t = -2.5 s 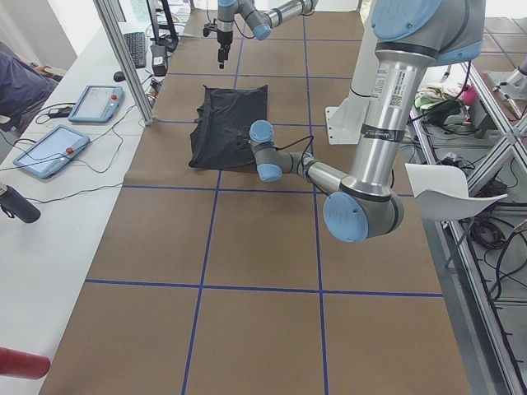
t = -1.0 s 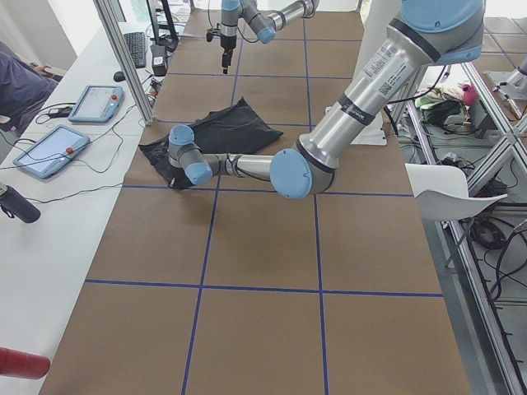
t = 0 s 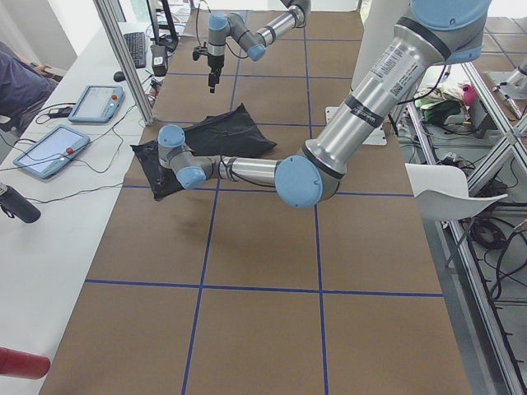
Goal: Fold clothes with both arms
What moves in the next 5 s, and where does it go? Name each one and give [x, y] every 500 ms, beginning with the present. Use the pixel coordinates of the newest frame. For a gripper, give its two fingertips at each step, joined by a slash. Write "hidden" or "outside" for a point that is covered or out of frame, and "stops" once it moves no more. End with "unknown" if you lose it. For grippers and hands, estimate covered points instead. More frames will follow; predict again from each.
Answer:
black garment: [204, 146] [204, 146] [204, 146] [204, 146] [204, 146] [205, 146] [205, 146] [220, 137] [232, 131] stops
robot's right gripper: [214, 90]/[218, 81] [202, 111]/[208, 102] [206, 119]/[210, 112] [208, 120]/[211, 115] [209, 120]/[211, 116] [209, 118]/[210, 118] [215, 116]/[215, 116] [239, 105]/[239, 105] [252, 100]/[252, 99] [254, 100]/[254, 99] [251, 100]/[253, 94]

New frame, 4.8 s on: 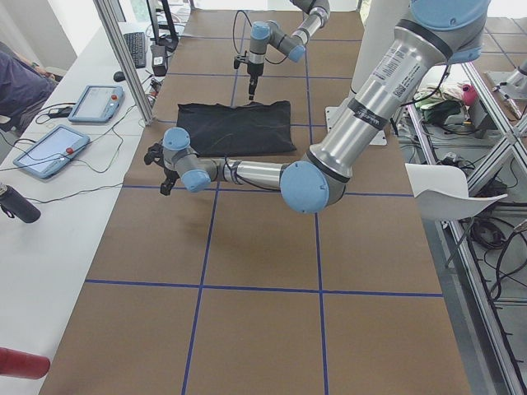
robot's right gripper: [252, 99]/[253, 95] [256, 107]/[257, 96] [262, 111]/[260, 96] [264, 111]/[261, 96] [260, 107]/[256, 92] [261, 98]/[257, 83] [264, 91]/[260, 76] [249, 97]/[246, 82] [226, 111]/[224, 96] [220, 110]/[218, 95] [220, 107]/[218, 92]

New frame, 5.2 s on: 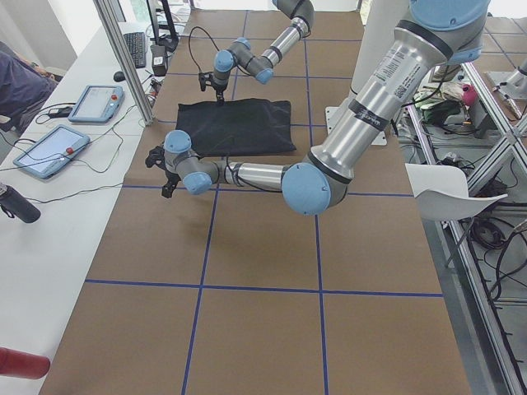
robot's left gripper: [170, 195]/[182, 178] [170, 193]/[182, 176] [178, 182]/[187, 165] [220, 170]/[225, 151] [263, 156]/[264, 137] [284, 156]/[284, 137] [288, 155]/[288, 141] [290, 146]/[290, 144] stops
robot's right gripper: [219, 103]/[217, 88] [221, 90]/[218, 76] [222, 88]/[221, 75] [243, 87]/[244, 76] [267, 89]/[268, 79] [275, 88]/[276, 80] [275, 88]/[276, 80] [276, 89]/[276, 81] [278, 93]/[279, 85] [277, 104]/[282, 97] [277, 111]/[284, 105]

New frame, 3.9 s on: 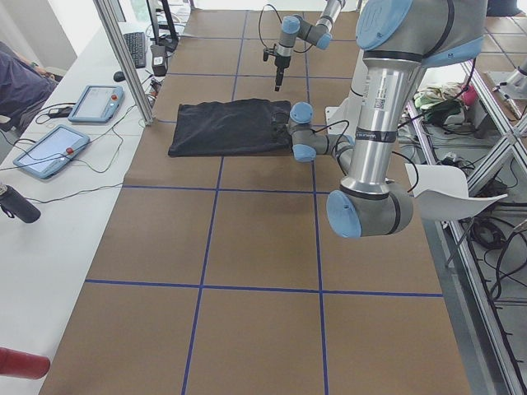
black garment: [234, 128] [234, 128] [234, 128] [234, 128] [234, 128] [234, 128] [236, 128] [242, 127] [249, 126] [257, 125] [259, 125]
robot's left gripper: [290, 145]/[290, 145] [290, 146]/[290, 145] [290, 145]/[290, 145] [290, 146]/[290, 145] [290, 146]/[290, 146] [290, 146]/[290, 146] [292, 144]/[292, 144] [305, 133]/[305, 133] [324, 121]/[324, 120] [310, 122]/[310, 122] [277, 121]/[277, 121]
robot's right gripper: [277, 91]/[278, 83] [277, 101]/[281, 94] [277, 109]/[284, 103] [275, 114]/[282, 108] [275, 115]/[282, 110] [278, 113]/[278, 113] [279, 111]/[280, 111] [296, 103]/[296, 103] [318, 93]/[318, 92] [303, 91]/[303, 91] [272, 97]/[272, 97]

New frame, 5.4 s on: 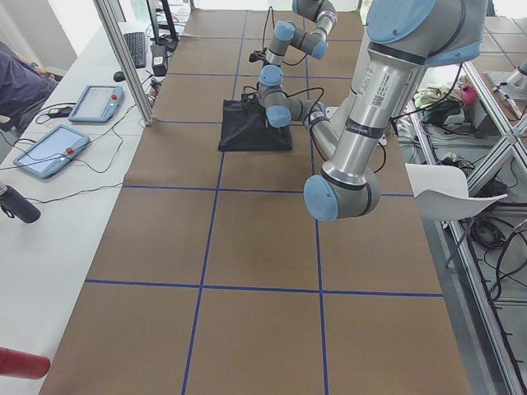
black garment: [255, 125] [252, 125] [249, 124] [247, 124] [244, 124] stops
robot's left gripper: [261, 126]/[261, 126] [249, 127]/[249, 127] [240, 132]/[240, 131] [233, 137]/[233, 137] [230, 139]/[229, 136] [221, 140]/[222, 123] [219, 142]/[223, 126] [220, 142]/[223, 126] [220, 141]/[224, 124] [222, 139]/[226, 123] [224, 142]/[228, 125]
robot's right gripper: [257, 98]/[258, 98] [247, 96]/[247, 96] [243, 98]/[243, 98] [237, 99]/[237, 99] [231, 102]/[232, 101] [220, 96]/[228, 90] [232, 103]/[240, 95] [239, 112]/[241, 109] [227, 105]/[227, 105] [209, 101]/[209, 101] [208, 98]/[208, 97]

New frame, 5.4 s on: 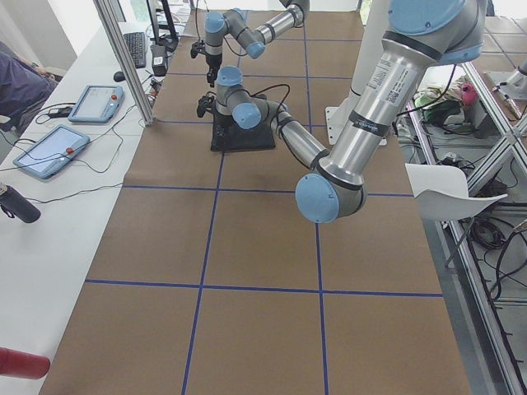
robot's left gripper: [221, 147]/[227, 131] [211, 177]/[222, 162] [207, 224]/[221, 204] [219, 271]/[230, 246] [236, 288]/[244, 261] [237, 280]/[244, 253] [245, 281]/[253, 254] [258, 291]/[266, 262] stops
robot's right gripper: [212, 87]/[215, 81] [232, 60]/[233, 50] [248, 33]/[246, 23] [265, 12]/[262, 4] [278, 4]/outside stops

